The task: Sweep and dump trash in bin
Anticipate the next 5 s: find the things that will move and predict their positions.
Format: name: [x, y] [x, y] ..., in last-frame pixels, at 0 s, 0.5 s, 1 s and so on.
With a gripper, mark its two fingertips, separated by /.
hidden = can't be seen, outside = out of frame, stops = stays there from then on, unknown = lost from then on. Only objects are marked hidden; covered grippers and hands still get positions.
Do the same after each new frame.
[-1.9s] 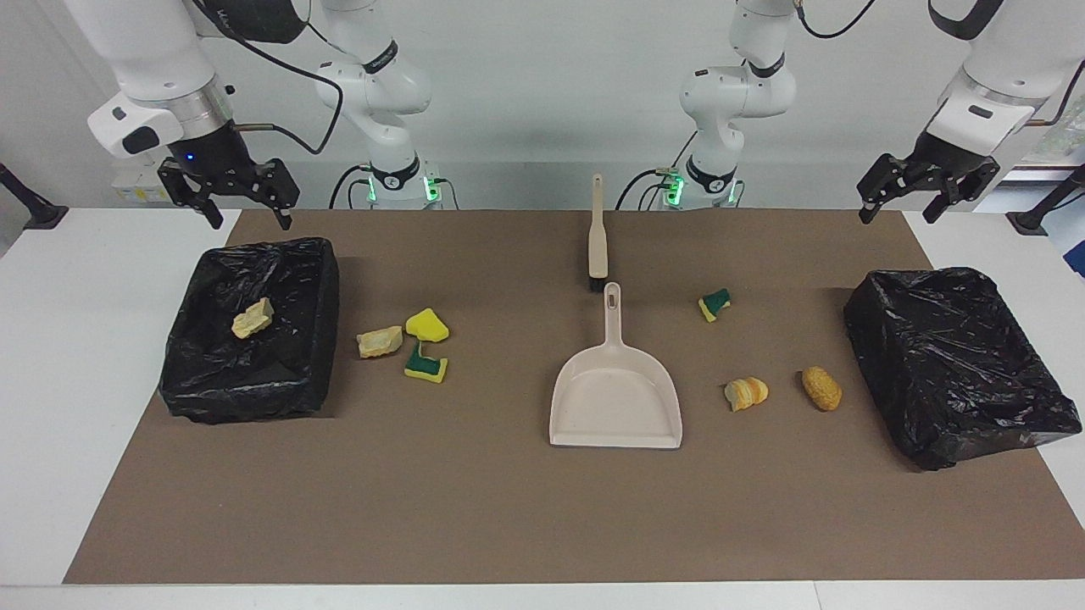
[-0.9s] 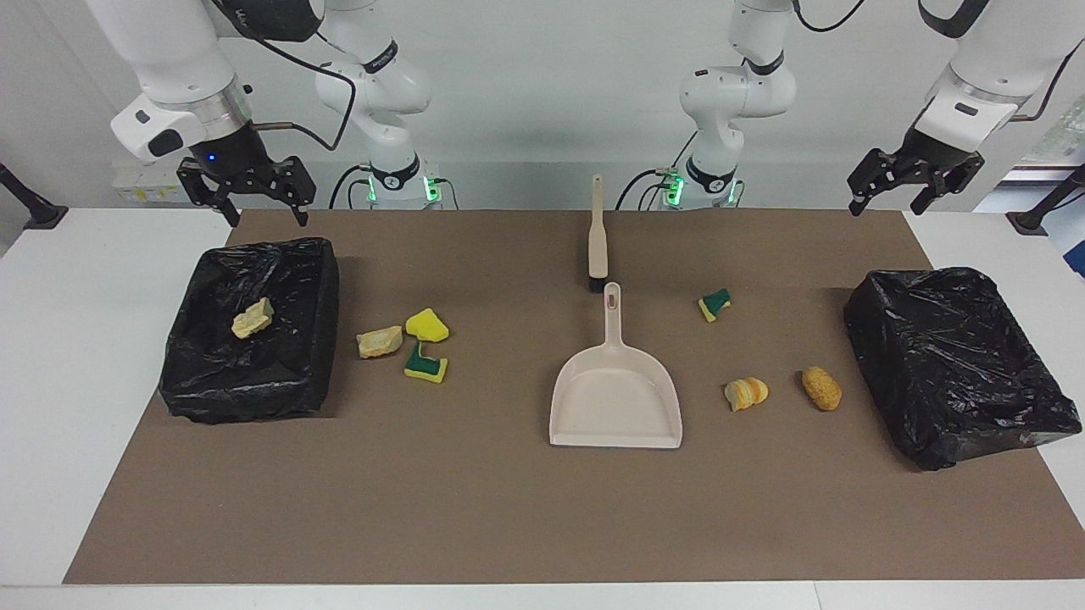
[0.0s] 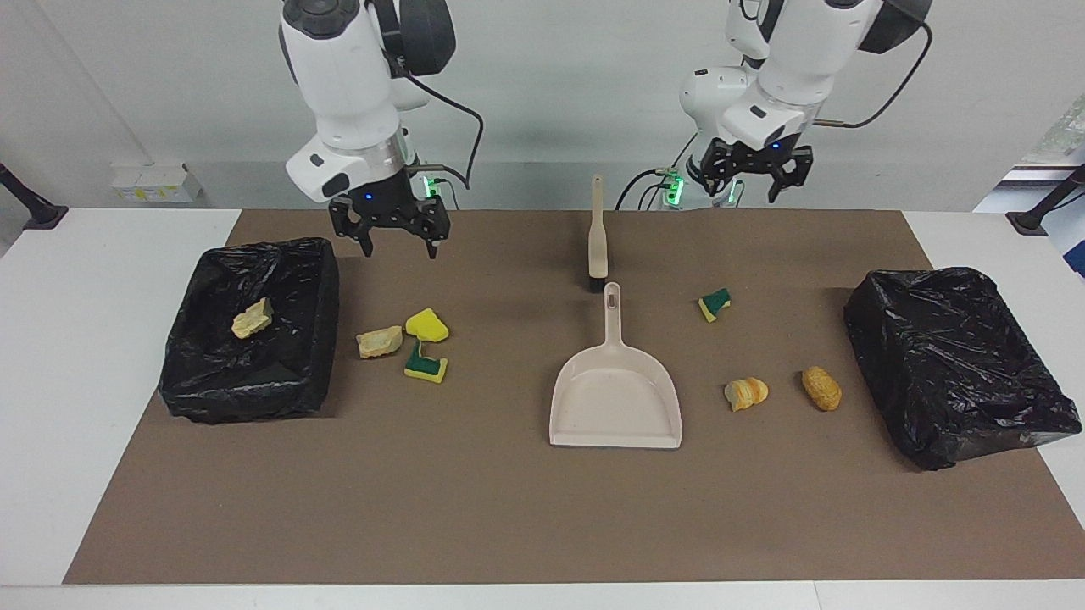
beige dustpan: [615, 388] [615, 388] [615, 388] [615, 388] [615, 388] [615, 388] [613, 387] [582, 395] [505, 411] [464, 383] [459, 379]
beige hand brush: [597, 239] [597, 239] [597, 239] [597, 239] [597, 239] [597, 239] hidden [663, 237] [753, 292] [859, 365] [854, 373]
robot's left gripper: [718, 197]/[772, 202] [621, 186]/[666, 194] [589, 204]/[630, 208] [582, 211]/[621, 213] [580, 214]/[616, 214] [586, 217]/[610, 217] [602, 220]/[613, 221] [660, 205]/[672, 208] [748, 260]/[761, 262] [847, 325]/[862, 328] [841, 336]/[855, 339]
robot's right gripper: [369, 253]/[428, 255] [458, 314]/[513, 322] [533, 340]/[585, 346] [589, 317]/[639, 318] [596, 317]/[643, 317] [599, 315]/[636, 316] [607, 315]/[622, 316] [580, 320]/[595, 322] [515, 325]/[532, 328] [455, 291]/[474, 291] [452, 285]/[470, 285]

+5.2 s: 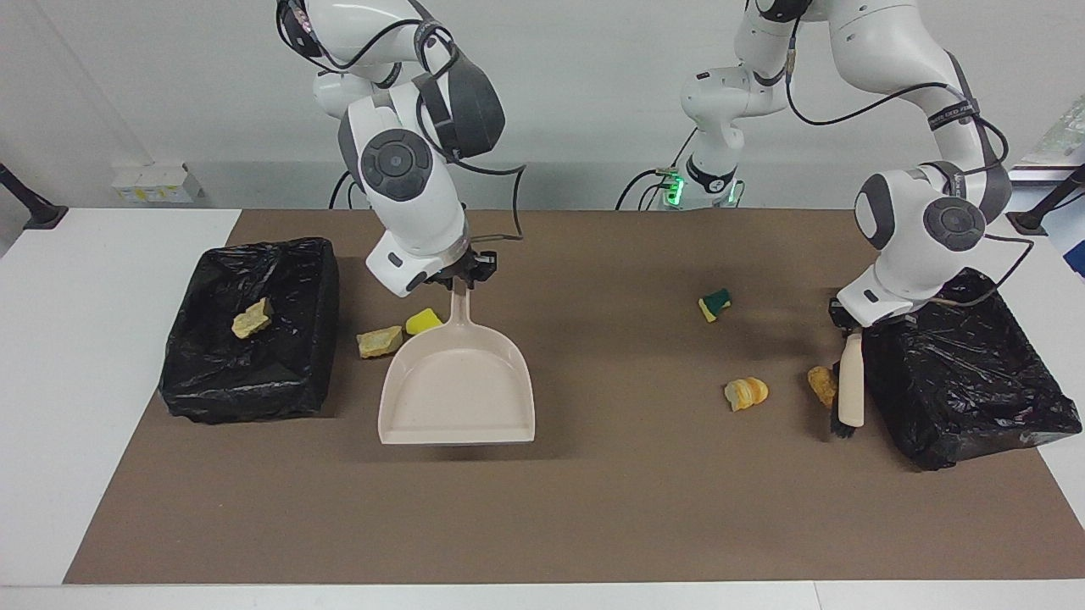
beige dustpan: [456, 378] [513, 365] [542, 351] [544, 340] [540, 309] [545, 308] [554, 311] [559, 316] [563, 320] stops
beige hand brush: [851, 378] [795, 348] [775, 325] [778, 319] [771, 351] [712, 344] [665, 319] [645, 292] [696, 278] [733, 283] [684, 290]
green and yellow sponge piece: [714, 305] [714, 305] [714, 305] [714, 305] [714, 305] [714, 305] [714, 305] [714, 305] [714, 305] [703, 310] [671, 319]
striped croissant piece: [746, 393] [746, 393] [746, 393] [746, 393] [740, 393] [686, 392] [663, 388] stops
brown oval bread roll: [822, 386] [774, 358] [749, 351] [750, 352] [742, 351] [689, 337] [642, 323] [609, 315] stops
robot's left gripper: [831, 326]/[844, 329] [775, 301]/[788, 303] [761, 277]/[774, 276] [772, 302]/[786, 302] [769, 319]/[782, 320] [706, 310]/[719, 311] [635, 282]/[646, 281] [624, 261]/[636, 258] [692, 241]/[703, 237] [718, 252]/[728, 247] [644, 261]/[655, 259]
robot's right gripper: [453, 288]/[471, 284] [448, 297]/[462, 286] [460, 293]/[471, 280] [458, 278]/[464, 264] [469, 282]/[472, 268] [476, 292]/[478, 279] [485, 297]/[486, 284] [487, 308]/[488, 295] stops

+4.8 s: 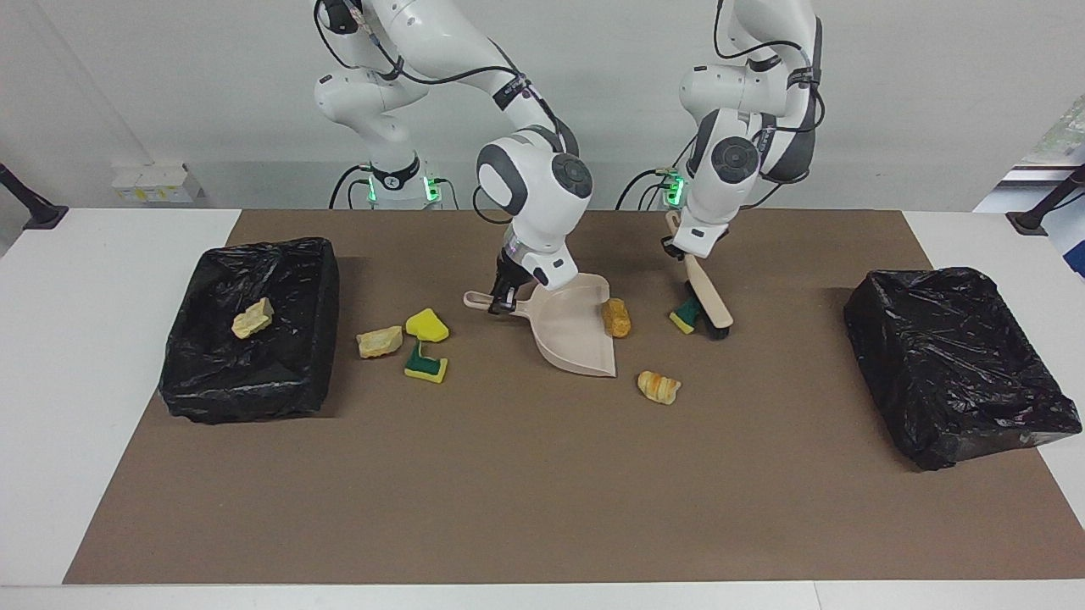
beige dustpan: [566, 322] [567, 322] [574, 325] [573, 327] [567, 327] [565, 325] [565, 325] [565, 326] [566, 329] [559, 330] [518, 315]
beige hand brush: [704, 288] [659, 291] [626, 286] [656, 310] [700, 356] [696, 364] [653, 331] [635, 308] [646, 287] [647, 265] [606, 244]
green and yellow sponge piece: [687, 317] [650, 322] [614, 317] [597, 321] [589, 323] [587, 322] [586, 321] [584, 317] [580, 317] [573, 316] [533, 302]
striped croissant piece: [658, 388] [658, 388] [658, 388] [658, 388] [658, 388] [649, 382] [610, 356] [587, 339] [581, 338] [569, 336] [528, 322]
brown oval bread roll: [617, 317] [615, 316] [588, 308] [569, 305] [559, 306] [556, 303] [556, 304] [556, 307] [554, 308] [547, 306] [506, 291]
robot's left gripper: [680, 260]/[691, 256] [621, 260]/[632, 258] [588, 245]/[598, 244] [626, 267]/[637, 266] [698, 318]/[711, 321] [709, 328]/[721, 333] [668, 297]/[679, 303] [625, 274]/[636, 278] [629, 265]/[641, 267] [635, 231]/[646, 230] [594, 215]/[604, 214]
robot's right gripper: [492, 314]/[493, 301] [494, 314]/[495, 302] [502, 317]/[502, 305] [500, 318]/[501, 305] [490, 318]/[492, 306] [490, 313]/[492, 300] [490, 313]/[492, 300] [493, 316]/[495, 303] [494, 317]/[496, 305] [483, 318]/[486, 305] [435, 301]/[438, 287]

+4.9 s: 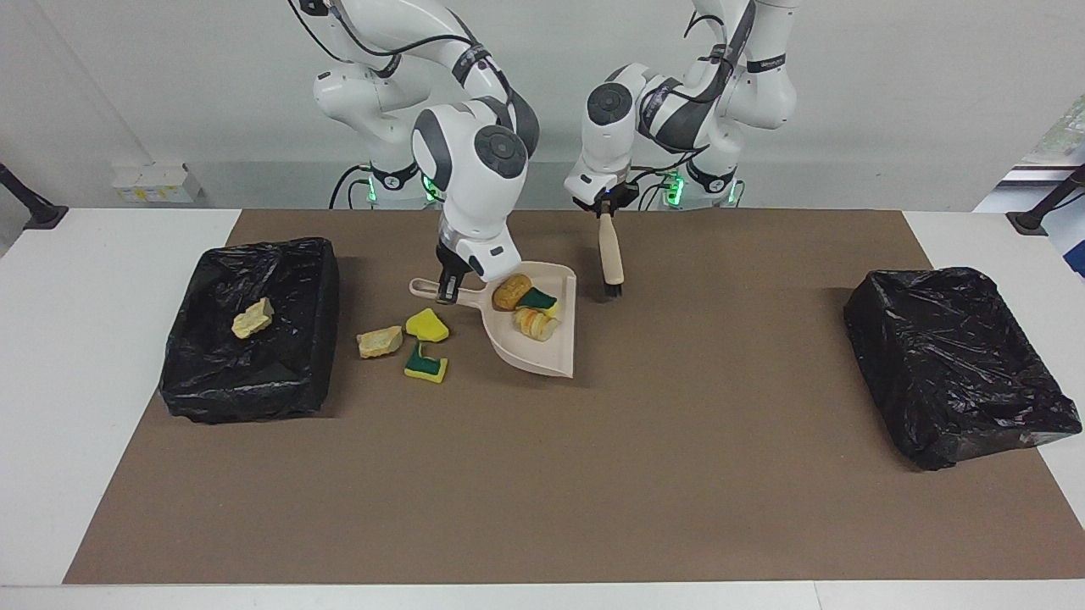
beige dustpan: [524, 315] [472, 315] [370, 309] [276, 310] [243, 304] [226, 299] [222, 289] [209, 270] [204, 262] [242, 271] [309, 297]
beige hand brush: [609, 246] [588, 232] [587, 233] stops
green and yellow sponge piece: [539, 302] [490, 302] [394, 297] [301, 297] [272, 296] [263, 298] [278, 306] [291, 312] [291, 312] [290, 313] hidden
striped croissant piece: [534, 322] [485, 322] [386, 319] [291, 320] [261, 317] [249, 316] [259, 320] [270, 324] stops
brown oval bread roll: [512, 291] [463, 288] [363, 282] [270, 281] [245, 277] [239, 277] [267, 286] [300, 294] [300, 293] [300, 293] hidden
robot's left gripper: [597, 219]/[608, 218] [572, 207]/[582, 206] [572, 210]/[582, 209] [574, 212]/[584, 212] [569, 222]/[589, 224] [583, 242]/[625, 248] [658, 258]/[706, 263] [718, 252]/[771, 257] [757, 244]/[814, 249] [810, 223]/[870, 229] [822, 216]/[884, 222]
robot's right gripper: [442, 303]/[445, 289] [389, 293]/[394, 279] [274, 297]/[280, 281] [168, 287]/[177, 271] [116, 269]/[124, 253] [115, 261]/[123, 245] [111, 236]/[117, 218] [115, 225]/[120, 206] [95, 205]/[103, 186] [172, 231]/[182, 215] [258, 249]/[272, 238]

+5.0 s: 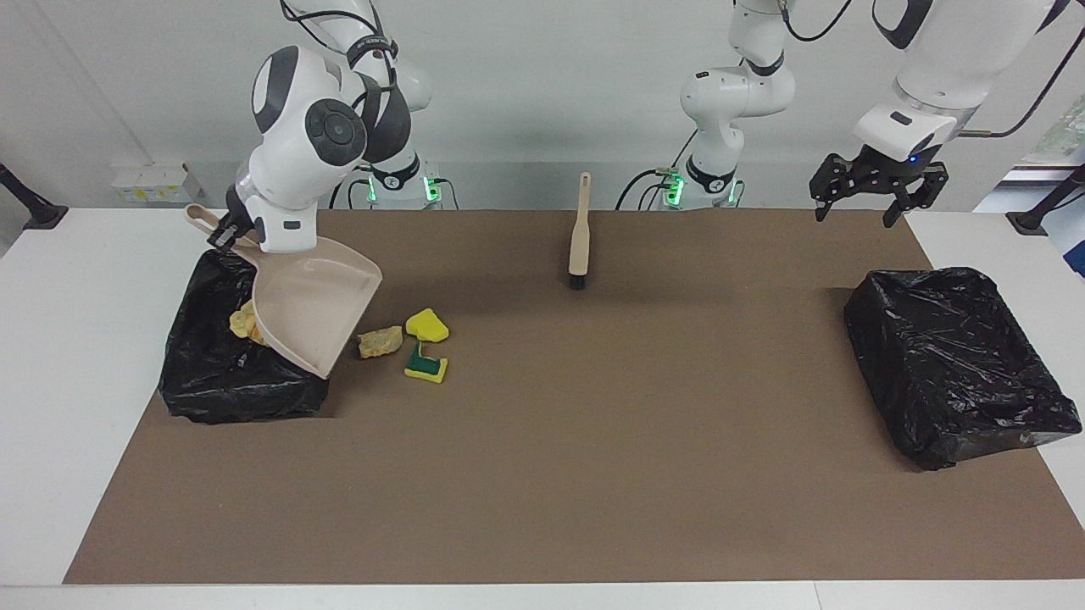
beige dustpan: [309, 297] [371, 332] [434, 369] [485, 387] [575, 405] [590, 399] stops
robot's left gripper: [822, 216]/[885, 222] [825, 216]/[888, 222] [823, 216]/[886, 222] [821, 223]/[884, 229] [816, 238]/[878, 246] [807, 251]/[869, 261] [752, 278]/[812, 292] [661, 315]/[714, 323] [590, 321]/[638, 325] [575, 342]/[620, 339] [572, 348]/[619, 345]
robot's right gripper: [261, 249]/[275, 238] [344, 263]/[362, 256] [441, 283]/[459, 282] [522, 310]/[539, 311] [568, 327]/[584, 327] [583, 322]/[601, 322] [556, 325]/[604, 324] [471, 310]/[524, 311] [423, 284]/[475, 288] [372, 280]/[426, 279] [392, 270]/[442, 266]

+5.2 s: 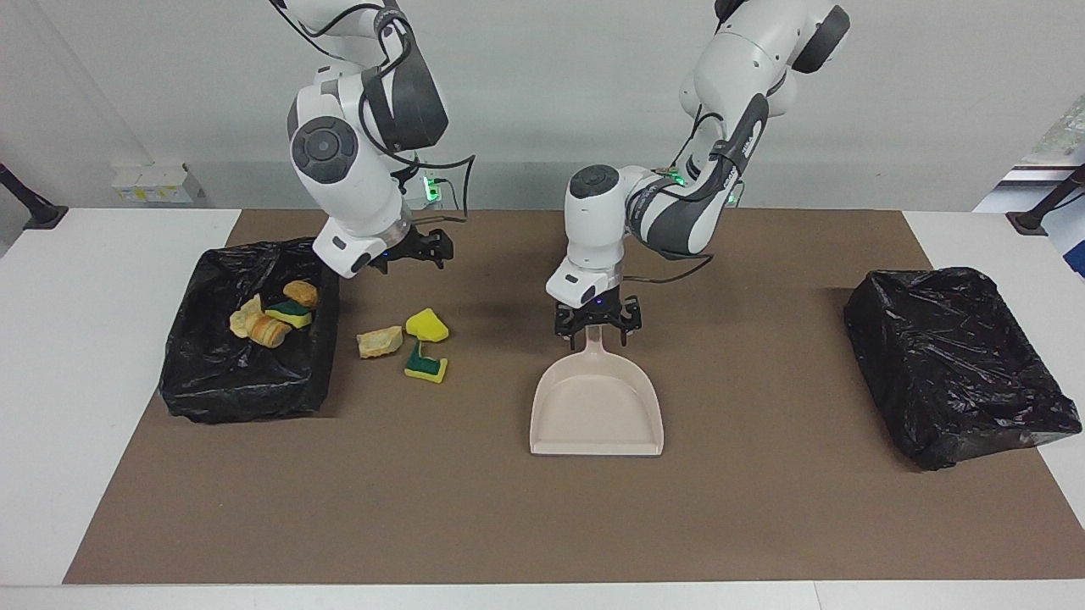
beige dustpan: [595, 396] [595, 396] [614, 393] [628, 377] [637, 371] [665, 366] [680, 353] [668, 348] [648, 349] [635, 350] [619, 343]
beige hand brush: hidden hidden [580, 237] [580, 237] [580, 237] [580, 237] [580, 237] [580, 237] [580, 237] [575, 241] [560, 252]
robot's left gripper: [572, 347]/[617, 344] [585, 350]/[604, 350] [626, 341]/[641, 345] [667, 333]/[677, 343] [688, 342]/[695, 354] [714, 346]/[719, 359] [735, 333]/[739, 346] [707, 334]/[710, 346] [691, 336]/[695, 348] [684, 337]/[690, 349] [668, 323]/[673, 334]
robot's right gripper: [397, 268]/[445, 265] [408, 262]/[456, 257] [416, 260]/[464, 254] [464, 249]/[511, 247] [475, 243]/[522, 242] [530, 218]/[573, 220] [570, 211]/[609, 218] [565, 215]/[599, 222] [574, 211]/[599, 215] [582, 212]/[592, 214] [567, 221]/[578, 223]

